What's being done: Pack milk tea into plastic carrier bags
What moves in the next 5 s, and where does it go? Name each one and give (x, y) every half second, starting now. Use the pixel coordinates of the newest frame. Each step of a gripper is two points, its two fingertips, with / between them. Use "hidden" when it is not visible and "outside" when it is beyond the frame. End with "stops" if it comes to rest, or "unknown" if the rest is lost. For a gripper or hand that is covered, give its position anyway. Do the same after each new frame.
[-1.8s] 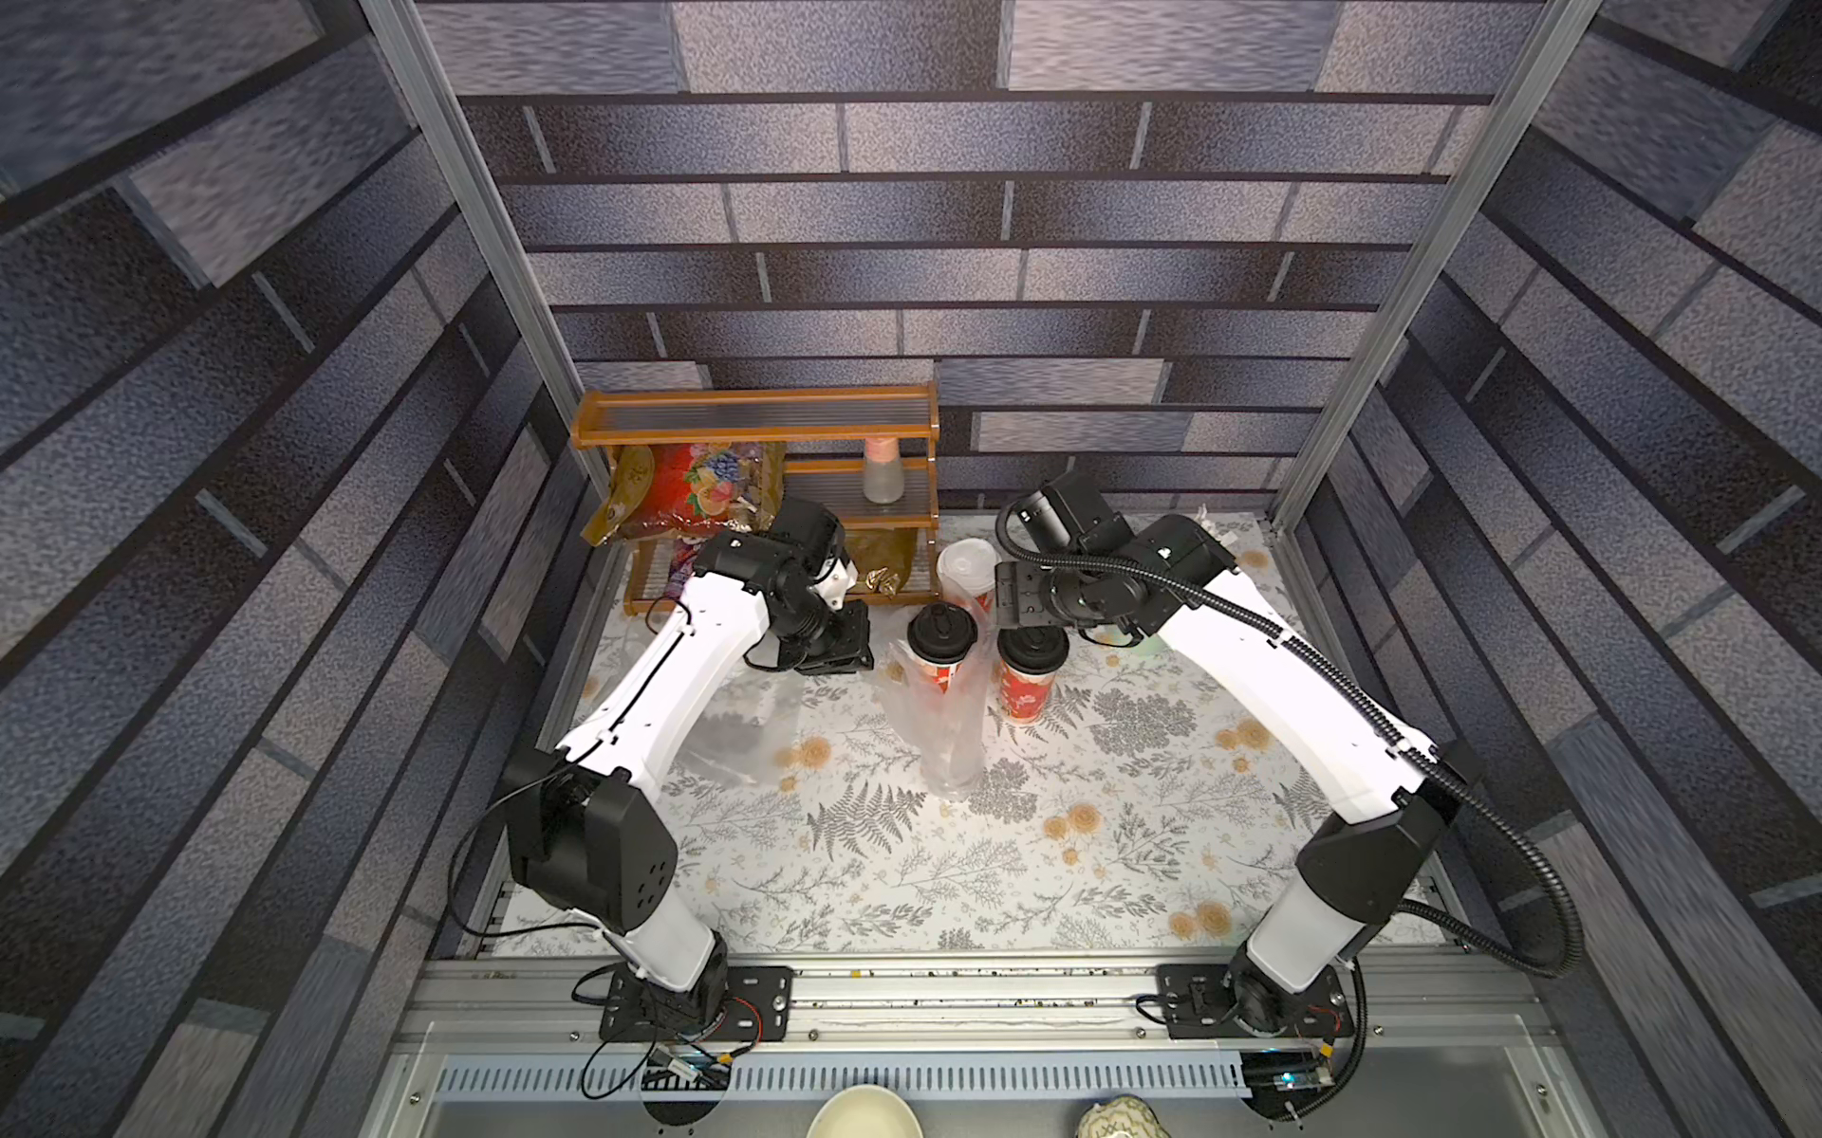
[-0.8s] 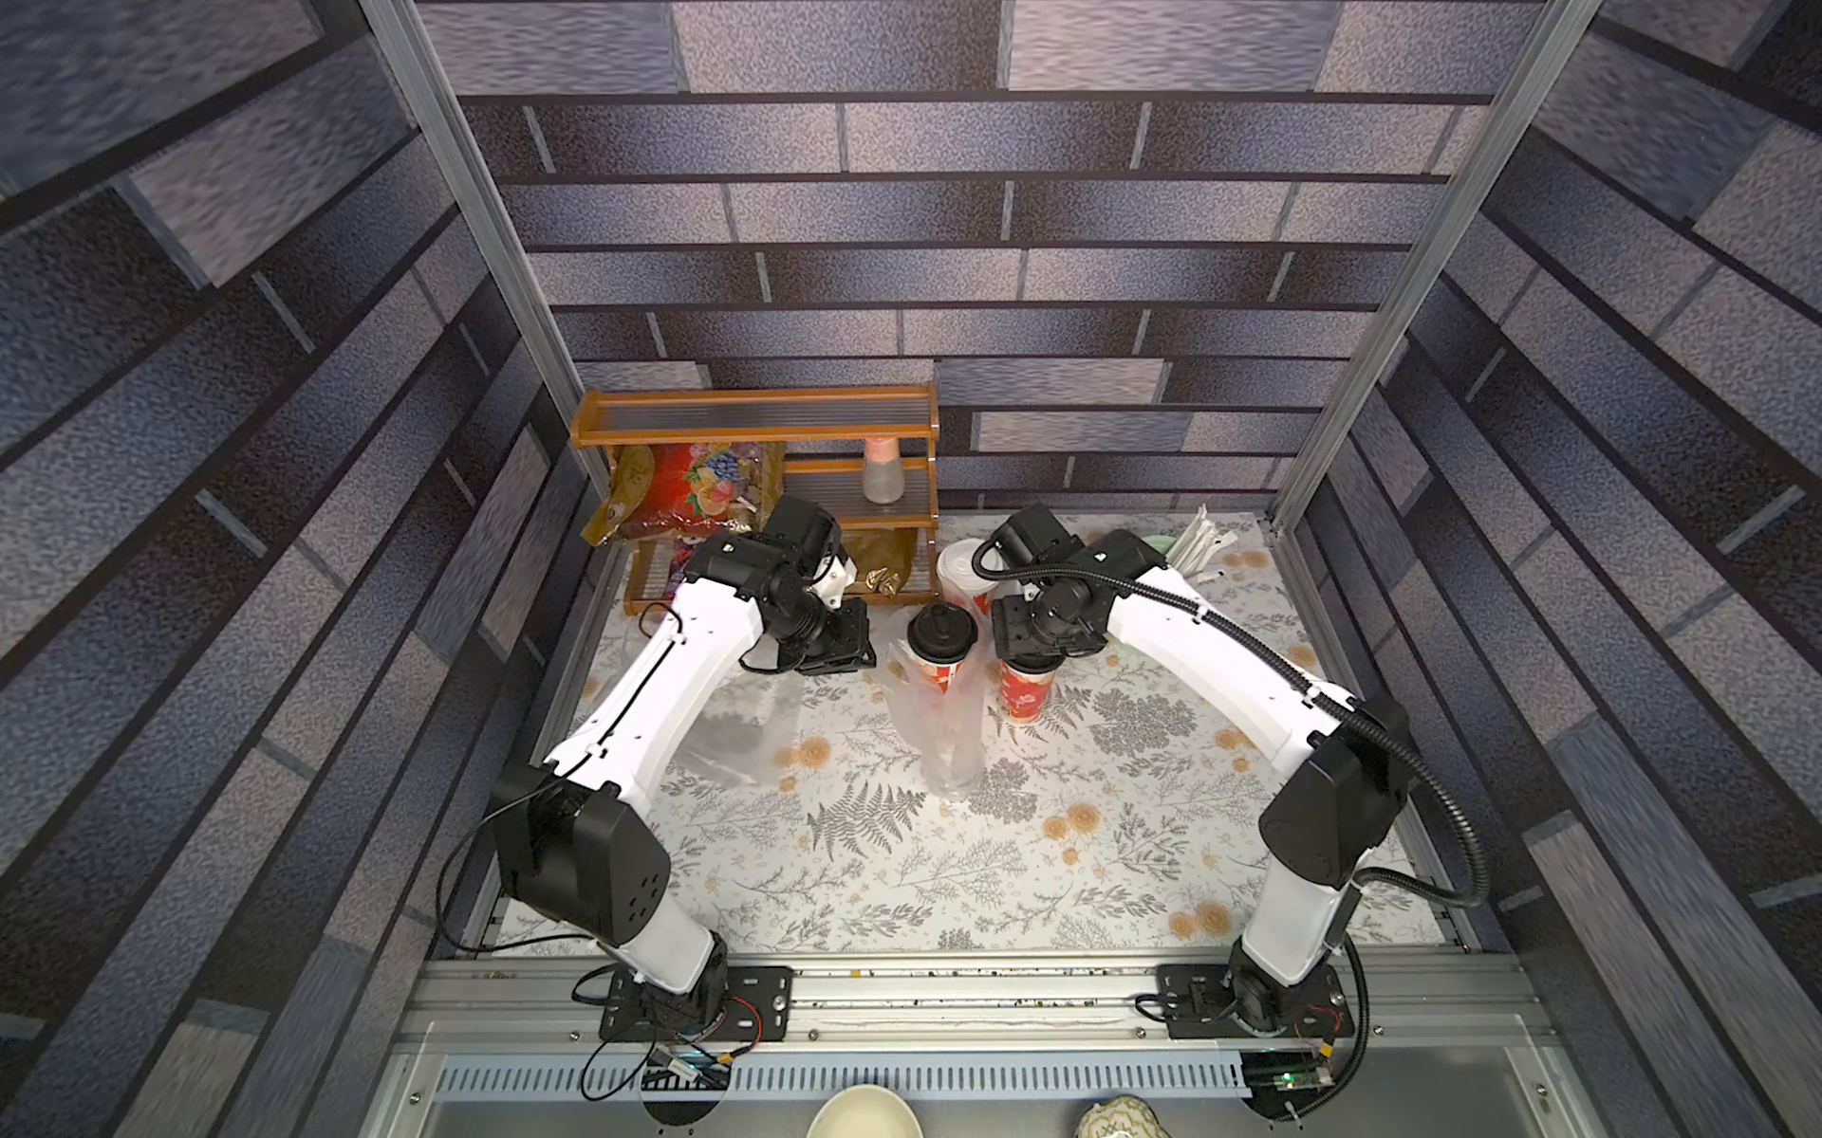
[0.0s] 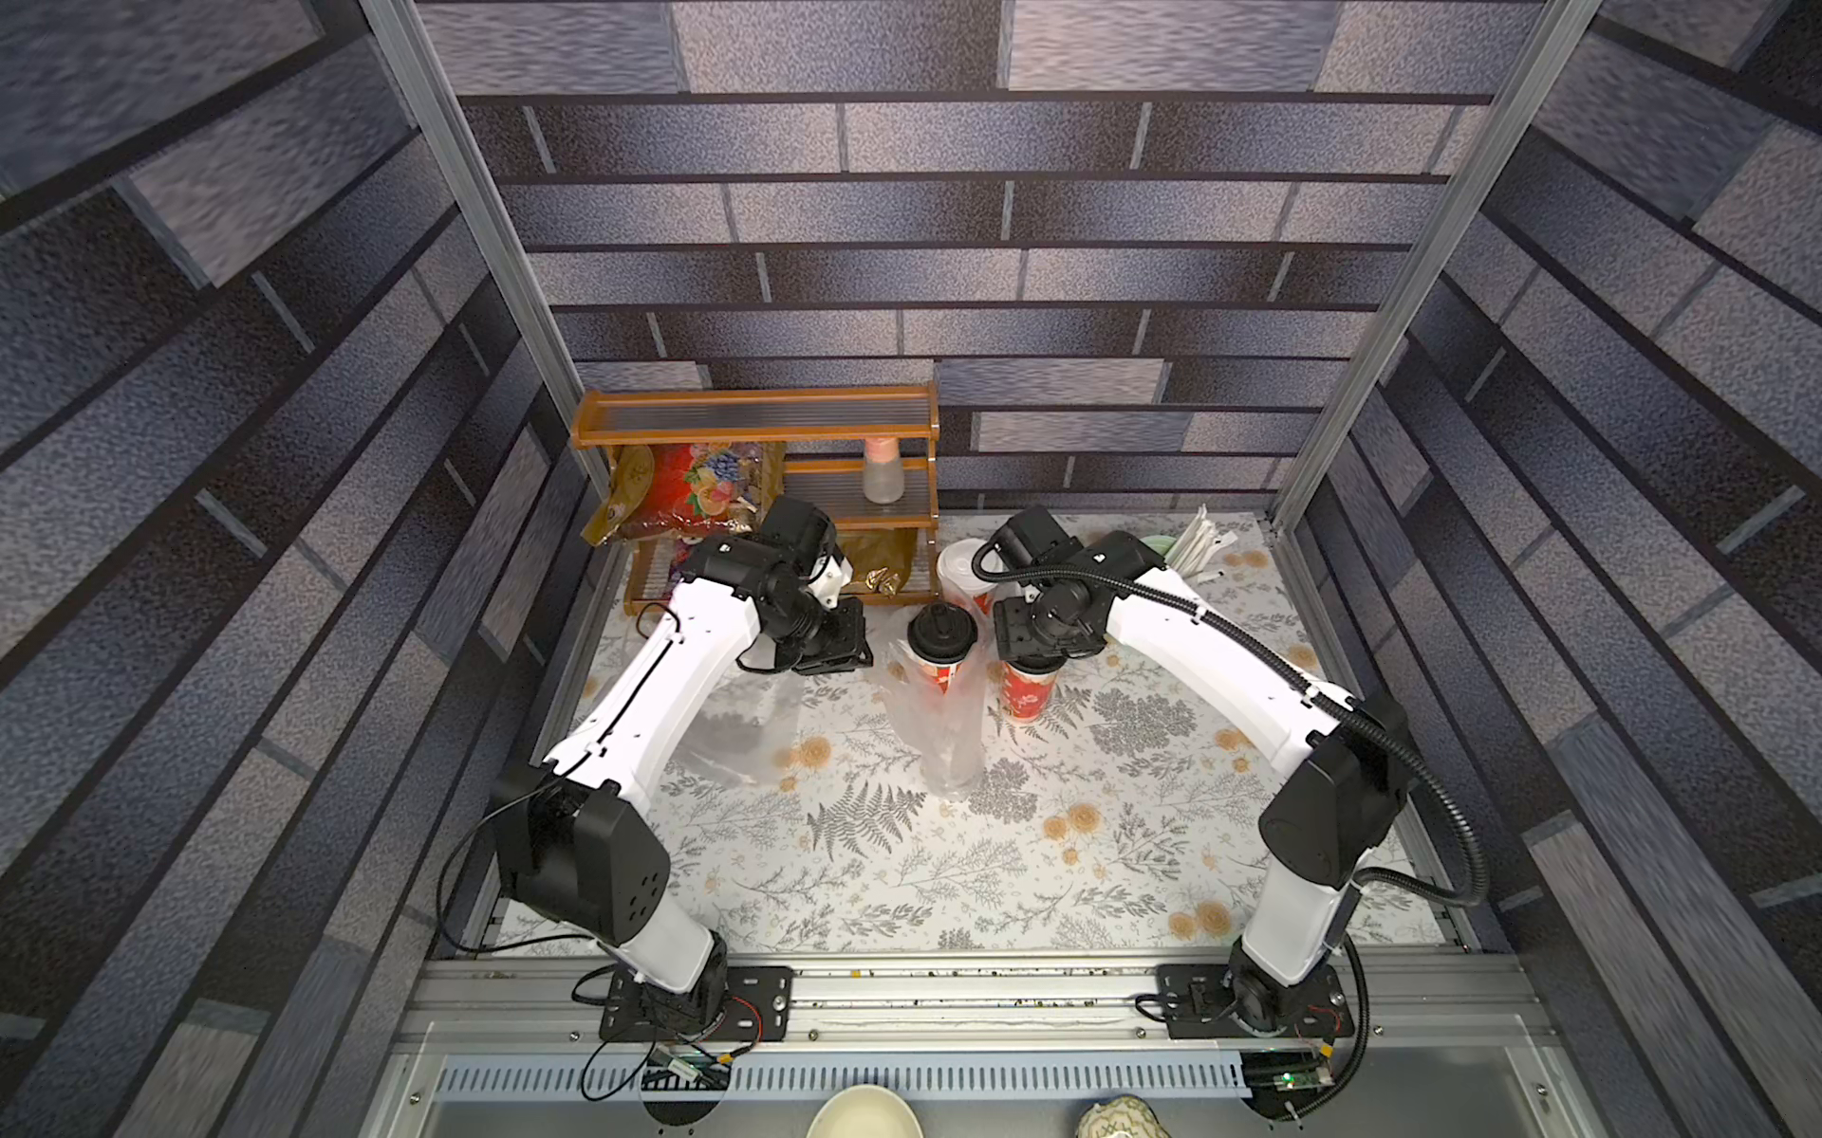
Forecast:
red cup with black lid: (1028, 671) (1031, 671) (1048, 652) (1056, 601) (1022, 581) (965, 605) (965, 650) (972, 696) (959, 714) (957, 732) (957, 734)
right gripper: (1005, 663)/(1059, 646) (1008, 663)/(1062, 646) (1031, 640)/(1076, 620) (1063, 601)/(1069, 551) (1044, 591)/(1045, 531) (985, 610)/(981, 549) (962, 644)/(980, 603) (951, 677)/(1003, 660) (933, 694)/(988, 680) (928, 710)/(985, 698) (927, 714)/(986, 701)

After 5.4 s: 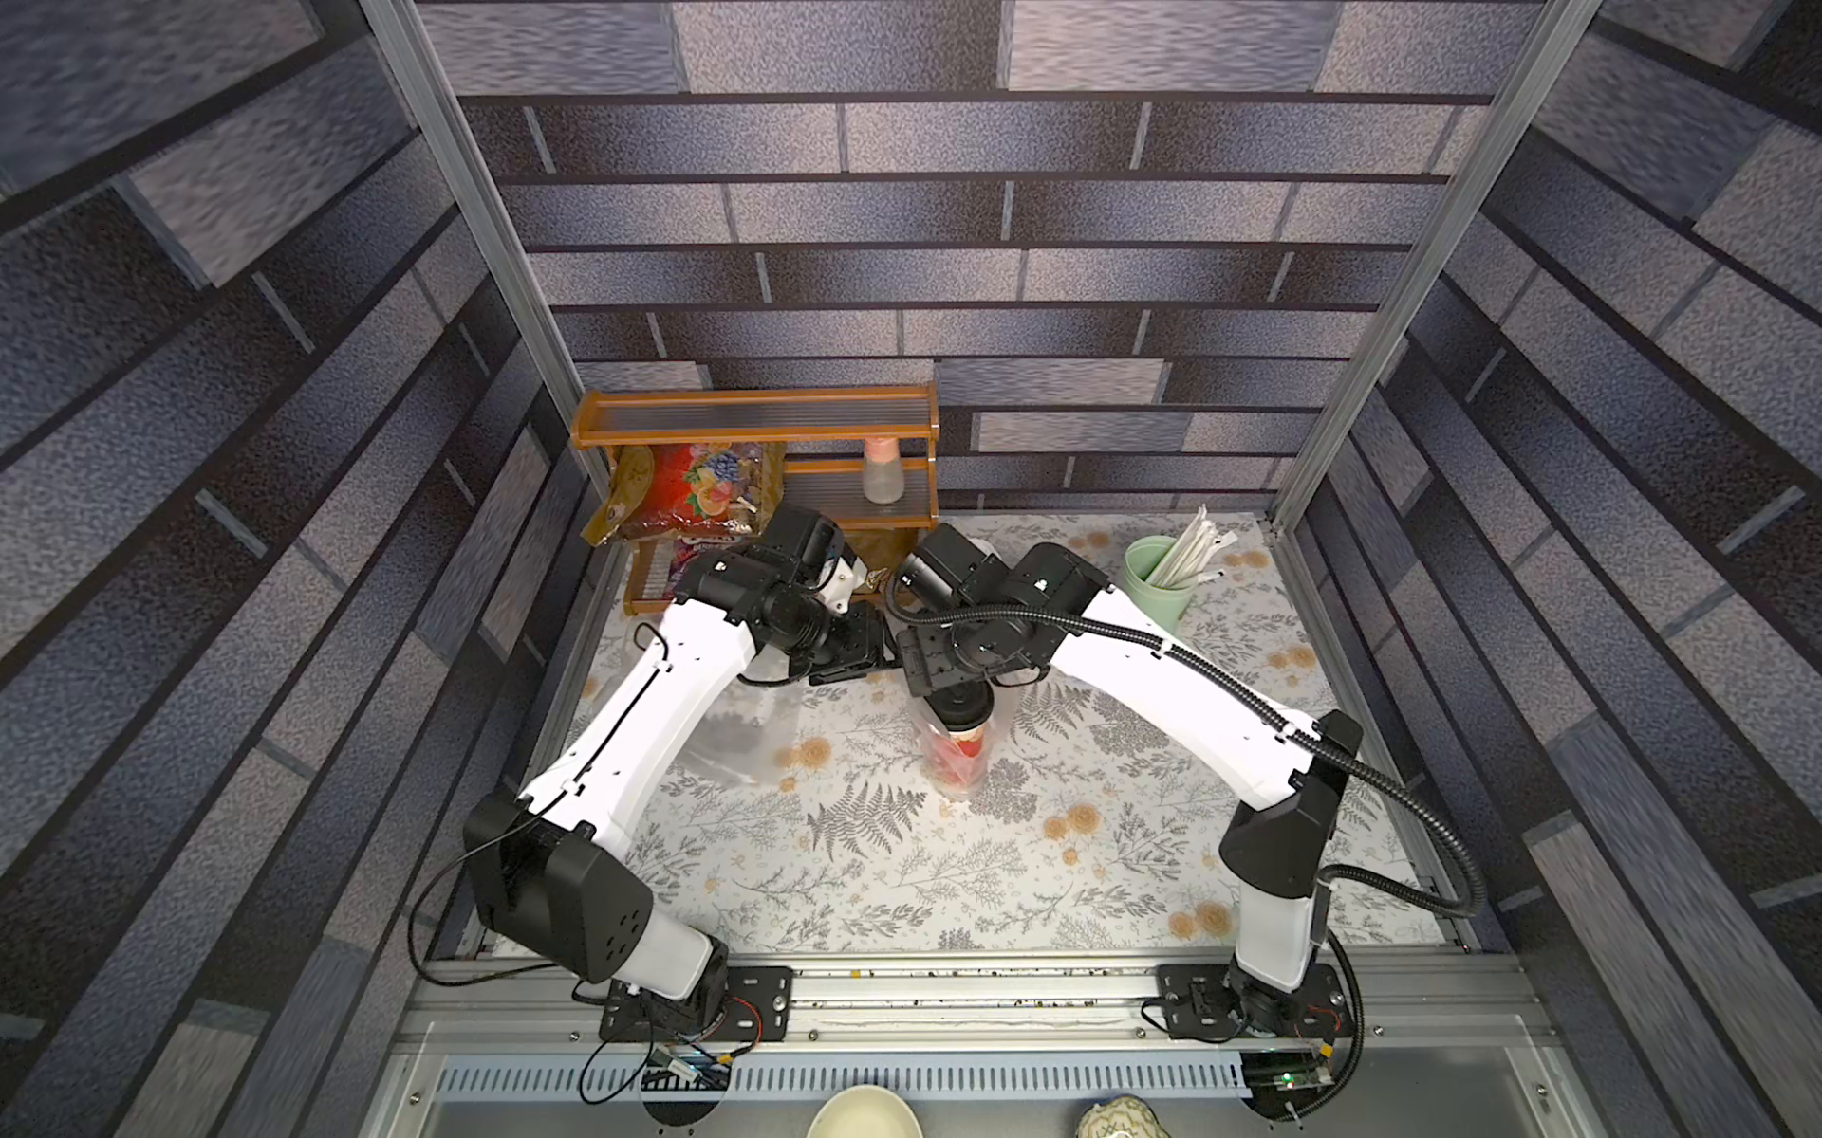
red cup with black lid: (959, 731) (959, 725) (959, 725) (958, 724) (960, 718) (968, 706) (957, 716) (937, 727) stops
clear plastic carrier bag: (951, 723) (954, 714) (954, 713) (954, 709) (955, 697) (959, 674) (951, 681) (936, 690) (931, 696) (920, 694) (917, 694)
left gripper: (900, 663)/(894, 646) (902, 623)/(897, 609) (914, 622)/(913, 607) (914, 633)/(920, 617) (901, 624)/(909, 609) (897, 606)/(905, 589) (899, 607)/(907, 591) (889, 611)/(895, 597) (888, 622)/(896, 610) (877, 615)/(885, 603) (868, 600)/(874, 589)
right gripper: (917, 691)/(976, 674) (962, 643)/(957, 603) (962, 645)/(956, 618) (966, 650)/(961, 634) (972, 648)/(966, 634) (982, 640)/(976, 626) (983, 646)/(977, 632) (985, 661)/(979, 647) (980, 665)/(974, 651) (974, 634)/(971, 615) (954, 612)/(948, 586)

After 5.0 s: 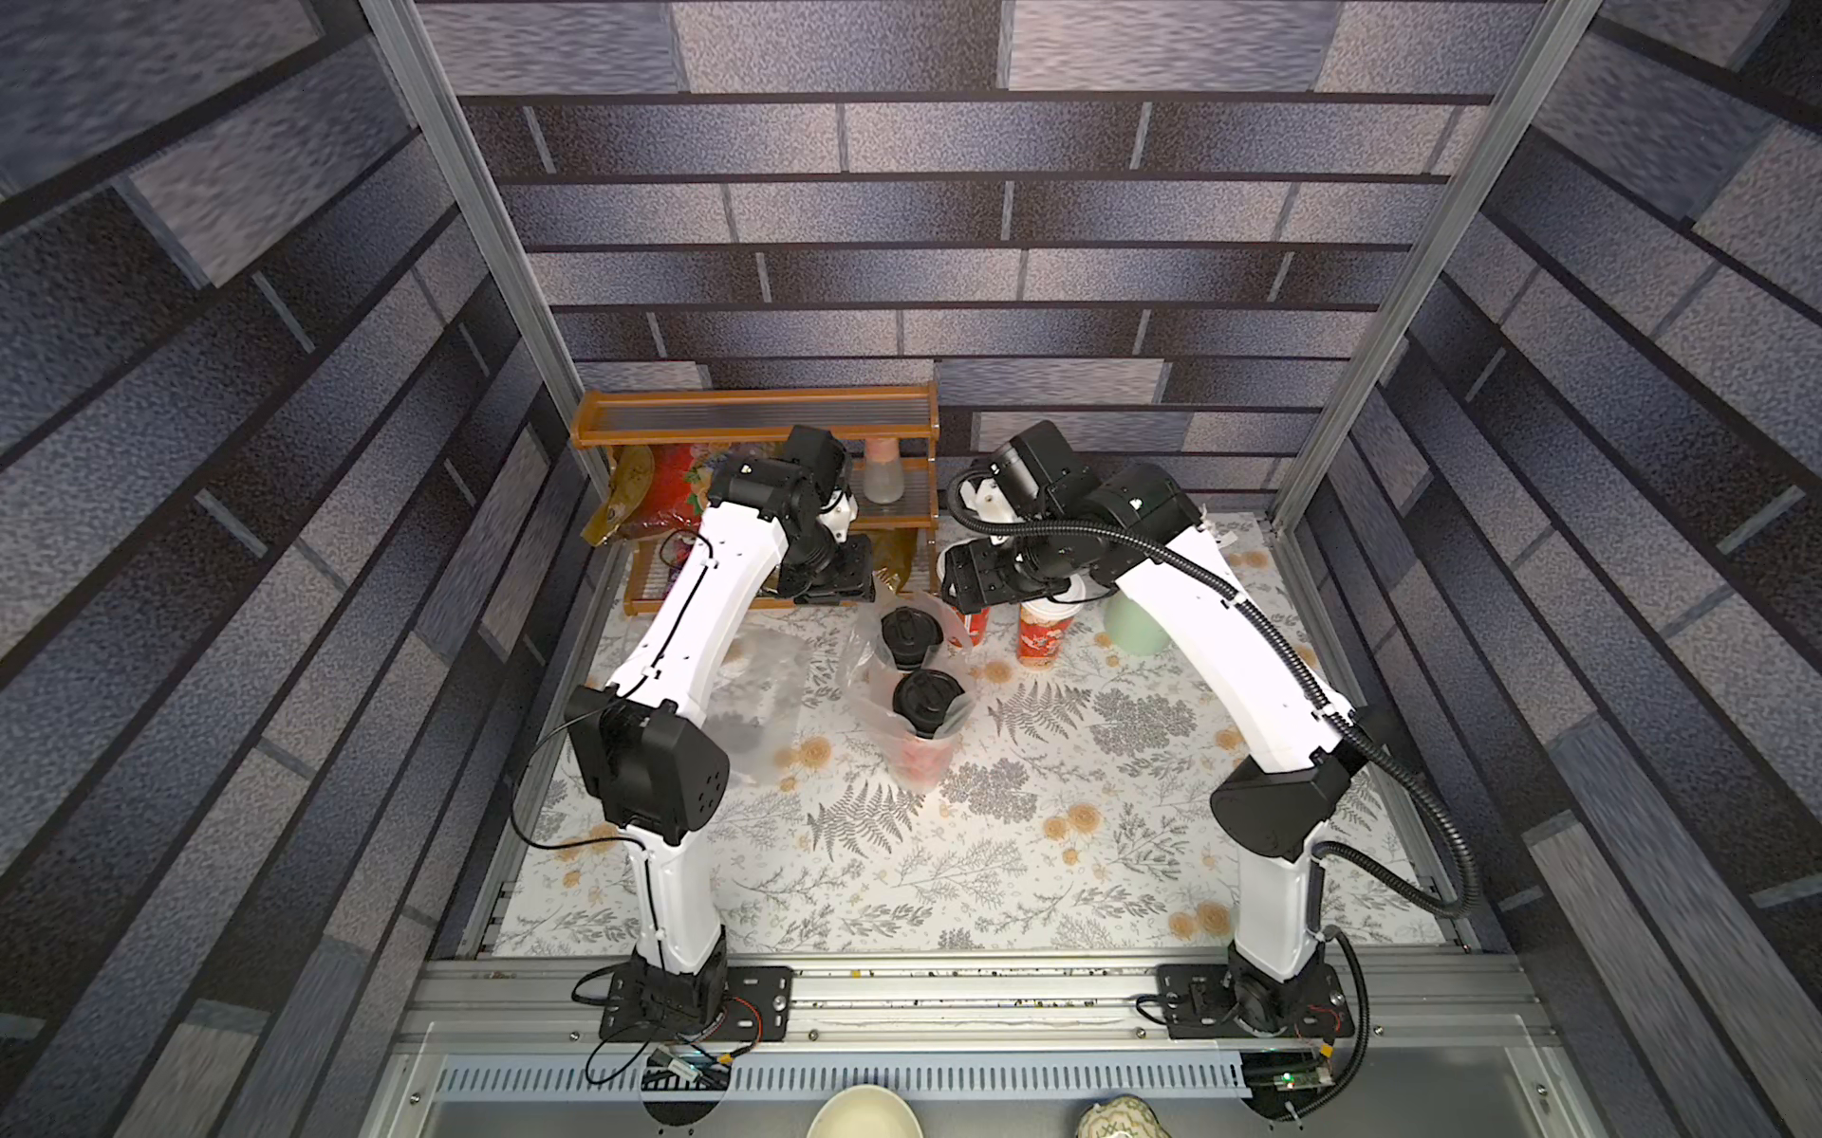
white wrapped straw: hidden (1179, 560) (1179, 560) (1179, 560) (1179, 560) (1179, 560) (1179, 560) (1181, 556) (1191, 553) (1212, 529) (1150, 521)
right gripper: (954, 612)/(948, 586) (939, 629)/(931, 609) (972, 598)/(964, 580) (1099, 539)/(1093, 516) (1182, 567)/(1178, 543) (1199, 569)/(1201, 538) (1197, 559)/(1200, 542) (1206, 552)/(1209, 537) (1223, 544)/(1226, 529) (1246, 510)/(1249, 498) (1184, 492)/(1186, 481)

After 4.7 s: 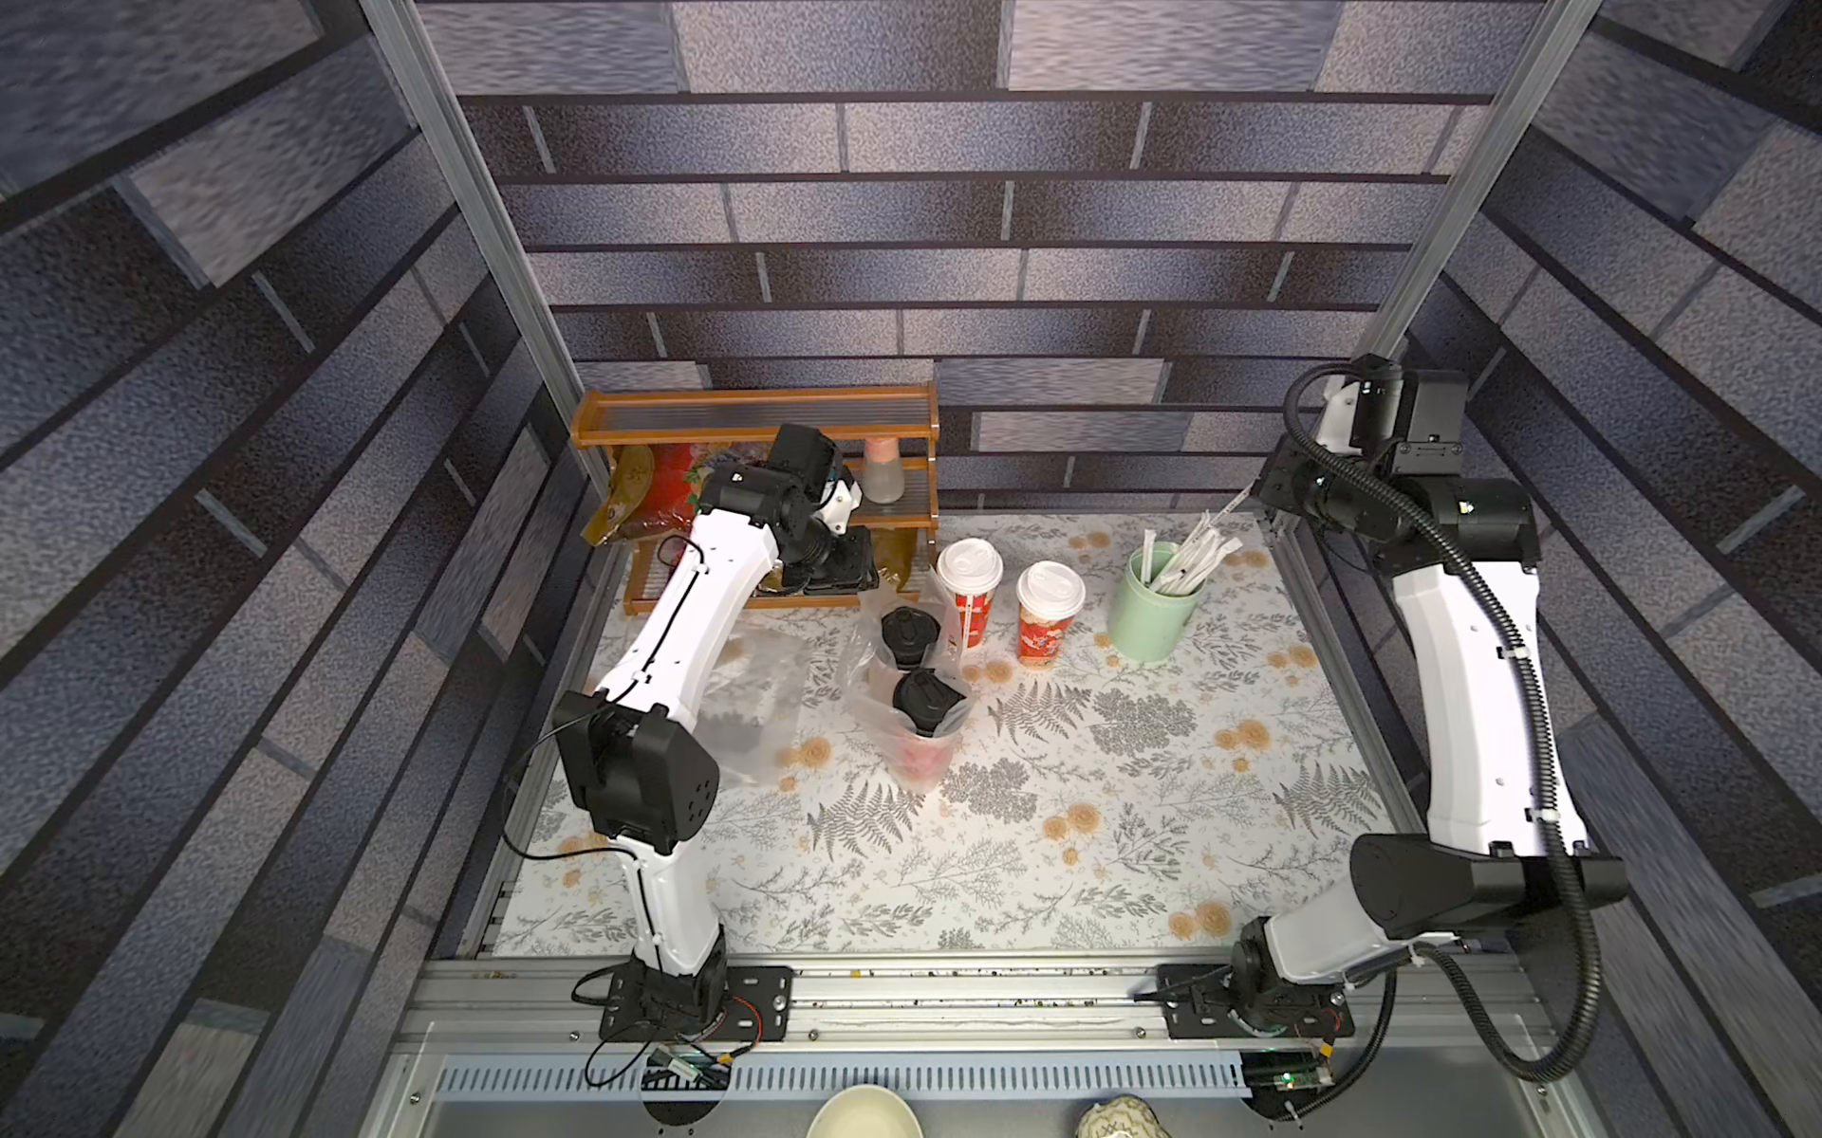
white wrapped straw: (1221, 515) (1103, 526) (984, 536) (930, 544) (918, 551) (910, 551) (908, 542) (904, 558) (898, 579) (898, 597) (900, 602)
right gripper: (1256, 492)/(1258, 481) (1136, 492)/(1137, 481) (1016, 492)/(1016, 481) (958, 497)/(957, 485) (941, 505)/(939, 493) (929, 506)/(927, 495) (926, 499)/(923, 488) (916, 526)/(913, 515) (905, 562)/(902, 551) (897, 587)/(890, 574) (906, 582)/(894, 567)

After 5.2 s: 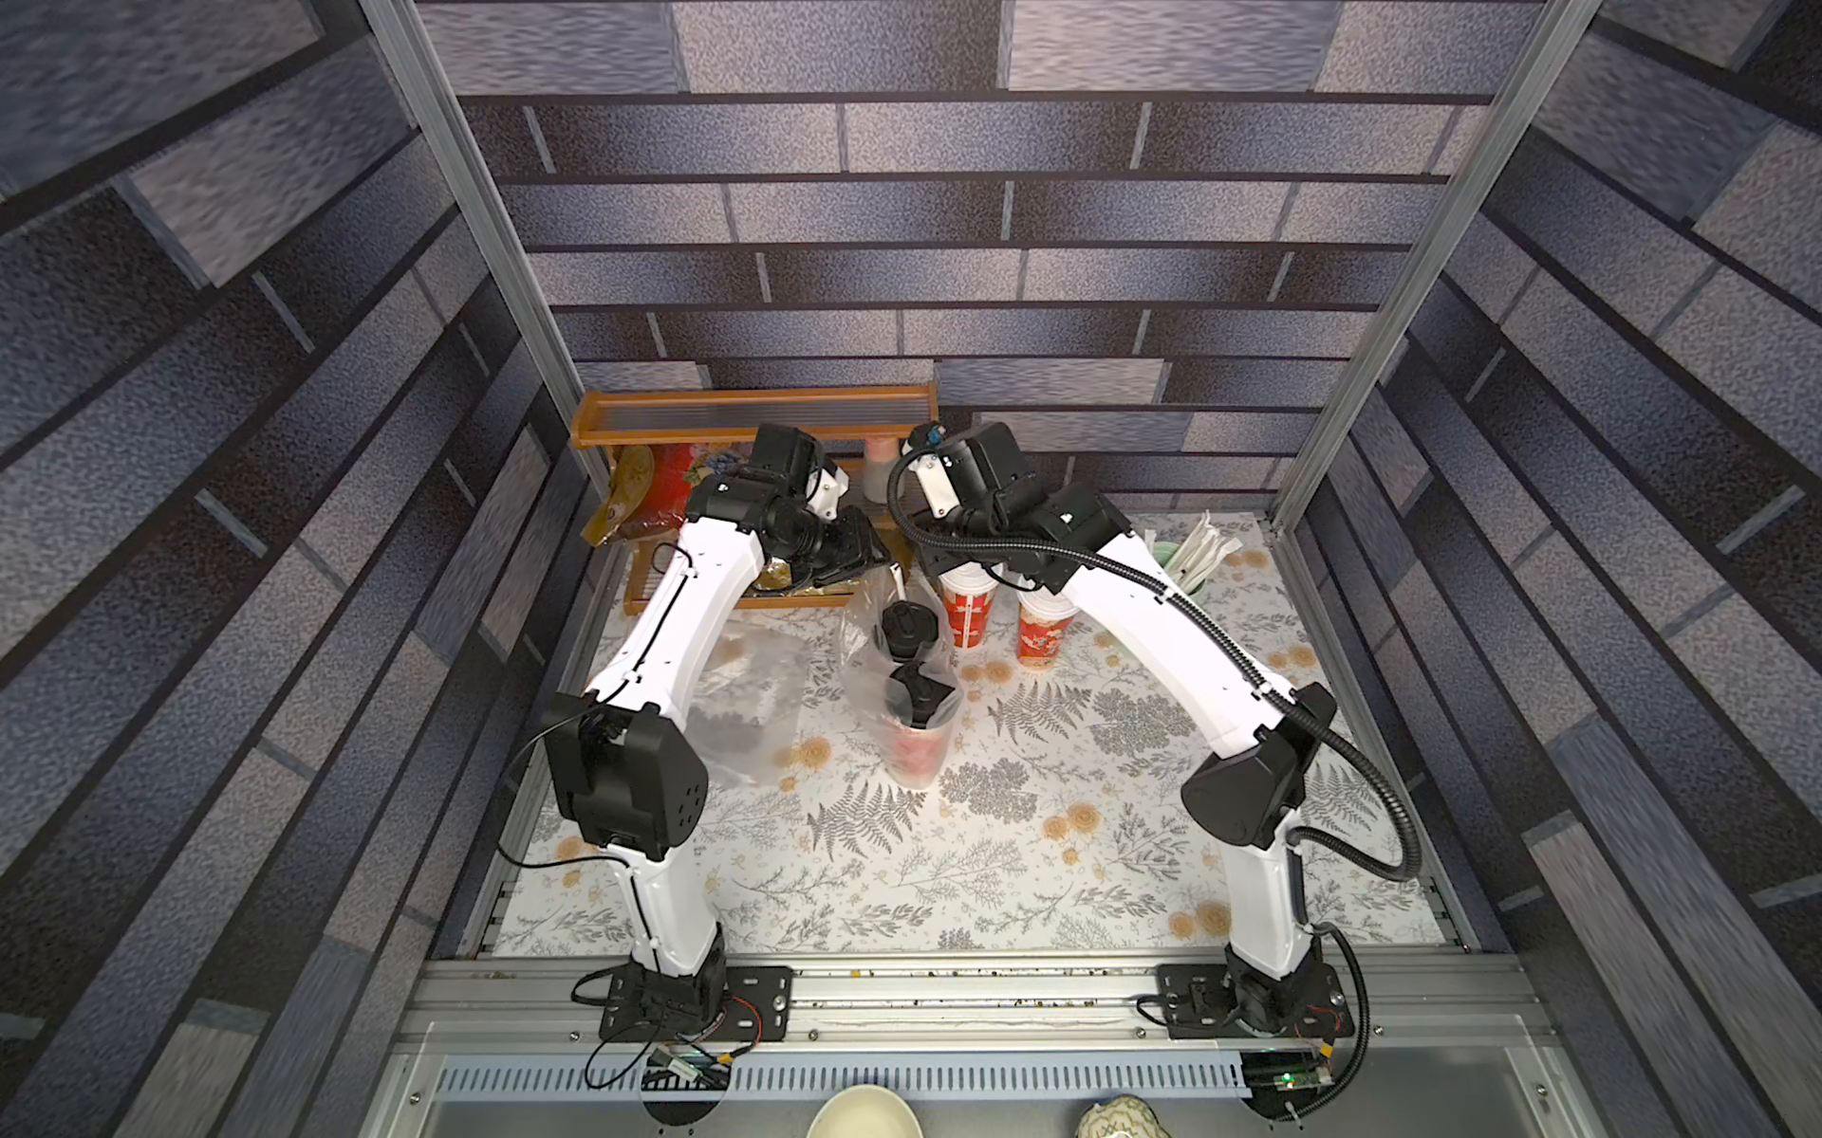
white wrapped straw: (1147, 572) (1147, 572) (1147, 572) (1147, 572) (1153, 572) (1097, 570) (1041, 567) (963, 584) (919, 627) (917, 662) (914, 698)
left gripper: (885, 563)/(885, 552) (870, 573)/(870, 557) (864, 630)/(861, 613) (865, 646)/(863, 629) (865, 646)/(863, 629) (865, 657)/(863, 640) (865, 668)/(863, 651) (863, 677)/(860, 660) stops
right gripper: (914, 563)/(900, 549) (1070, 553)/(1061, 531) (1139, 557)/(1124, 548) (1144, 563)/(1130, 558) (1150, 552)/(1139, 549) (1113, 537)/(1104, 531) (1076, 523)/(1069, 513) (1001, 532)/(996, 521) (945, 574)/(939, 563) (936, 613)/(927, 605) (926, 652)/(915, 646)

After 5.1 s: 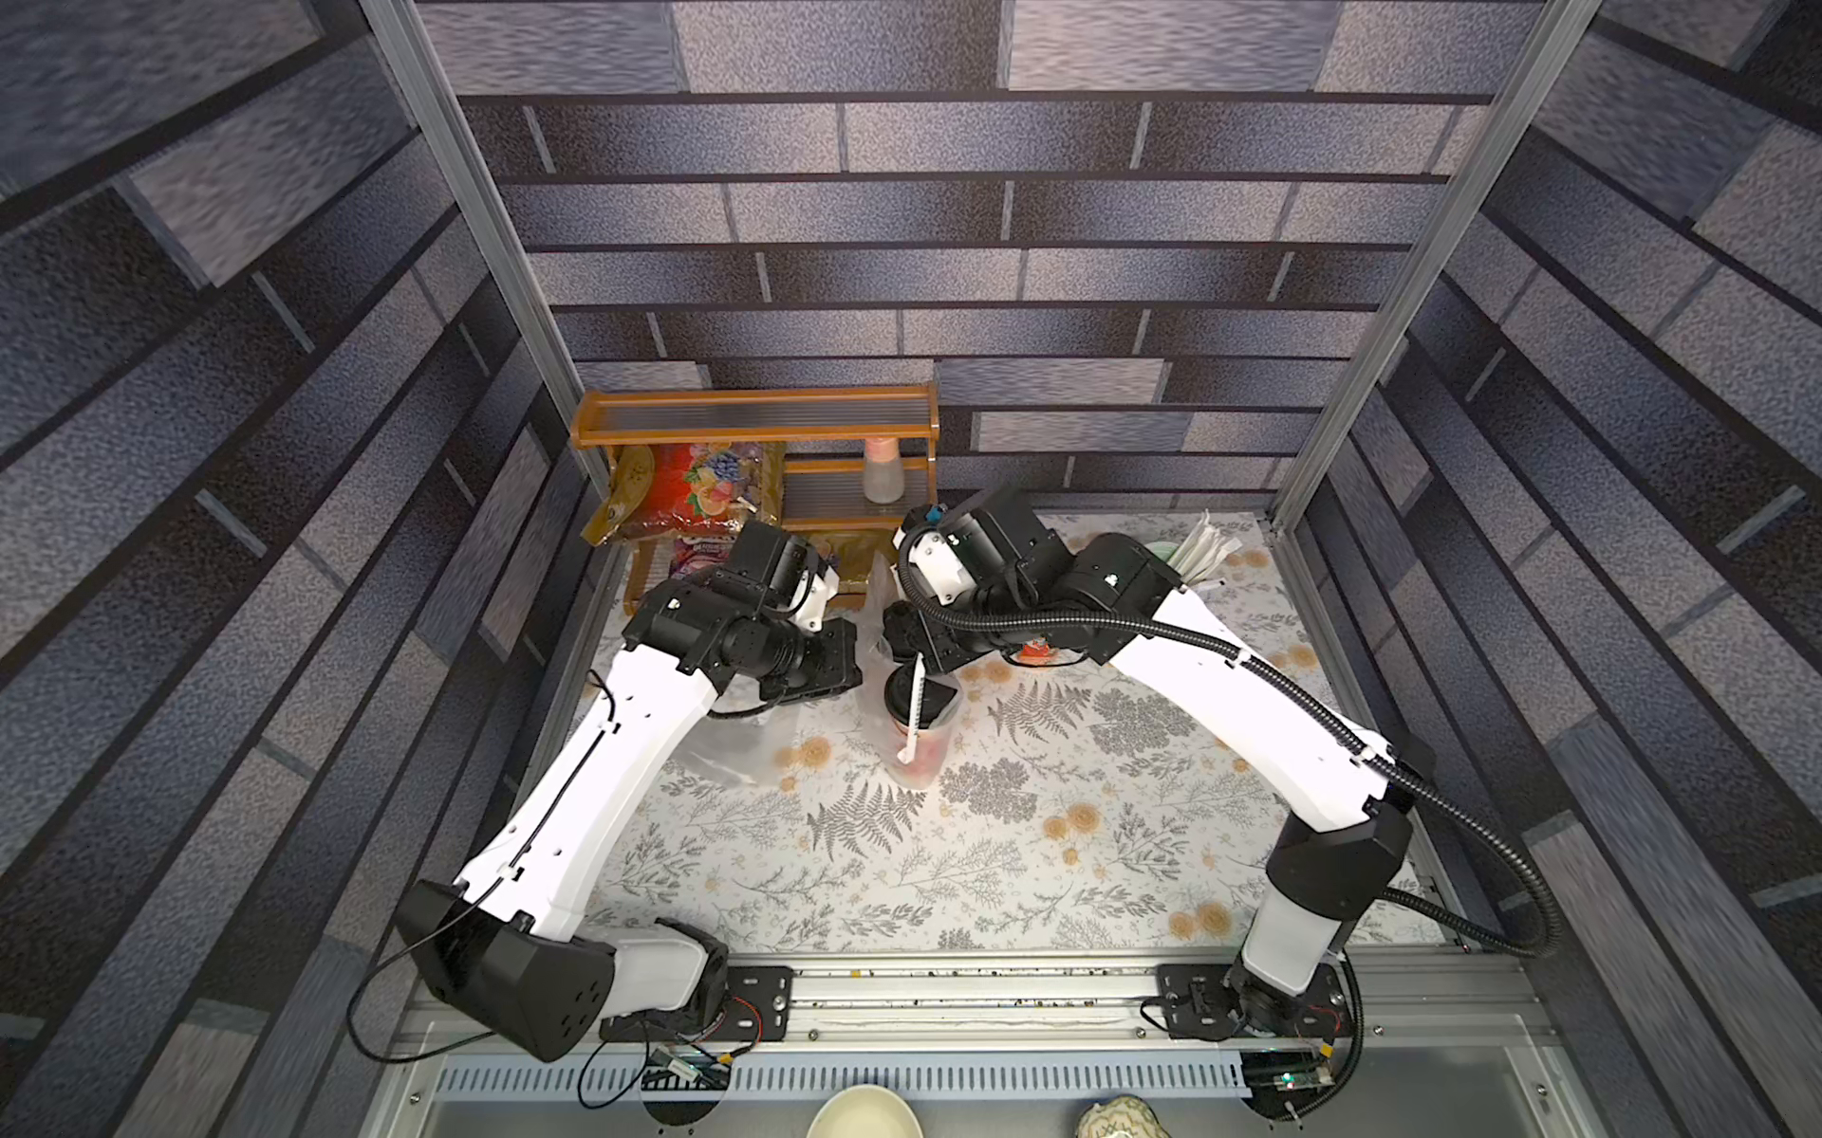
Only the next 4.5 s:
white wrapped straw: (914, 703) (935, 670) (950, 653) (966, 638) (957, 639) (941, 653) (922, 680) (920, 680) (922, 714) (913, 728)
left gripper: (863, 683)/(860, 666) (886, 685)/(883, 668) (897, 677)/(892, 659) (911, 663)/(904, 643) (885, 689)/(883, 671) (874, 702)/(878, 685) stops
right gripper: (925, 657)/(914, 652) (951, 624)/(942, 616) (969, 606)/(961, 596) (991, 592)/(983, 581) (981, 596)/(972, 585) (964, 610)/(955, 601) (945, 637)/(937, 629) (942, 640)/(934, 632) (937, 674)/(925, 669) (922, 698)/(911, 692)

